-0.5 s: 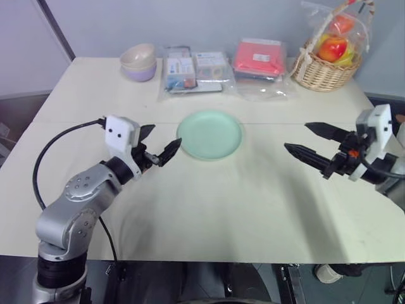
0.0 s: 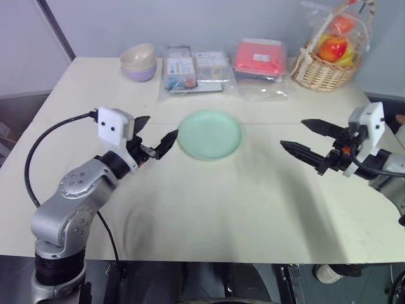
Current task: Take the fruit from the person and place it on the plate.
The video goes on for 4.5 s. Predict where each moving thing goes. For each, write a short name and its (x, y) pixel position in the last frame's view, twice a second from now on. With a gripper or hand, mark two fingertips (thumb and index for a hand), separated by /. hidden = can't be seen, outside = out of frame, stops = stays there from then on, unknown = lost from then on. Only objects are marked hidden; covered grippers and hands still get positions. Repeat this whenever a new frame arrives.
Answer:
yellow-orange papaya: hidden hidden (404, 83) (250, 72) (251, 75) (249, 75) (248, 74) (229, 98) (211, 130) (216, 132)
left gripper: (151, 117)/(178, 129) (150, 117)/(178, 129) (149, 117)/(178, 129) (148, 115)/(177, 127) (151, 111)/(179, 123) (159, 109)/(187, 122) (155, 112)/(183, 124) (148, 119)/(175, 130) (142, 122)/(170, 133) (144, 122)/(171, 133)
right gripper: (301, 121)/(280, 141) (301, 121)/(280, 141) (300, 121)/(280, 141) (301, 115)/(280, 136) (270, 92)/(246, 106) (261, 81)/(238, 94) (250, 79)/(229, 91) (233, 103)/(216, 114) (221, 122)/(204, 136) (231, 105)/(210, 122)
person's hand: outside outside outside (241, 61)/(234, 61) (242, 63)/(234, 65) (241, 65)/(233, 67) (261, 59)/(253, 59) (327, 81)/(319, 74) (388, 123)/(380, 114) outside

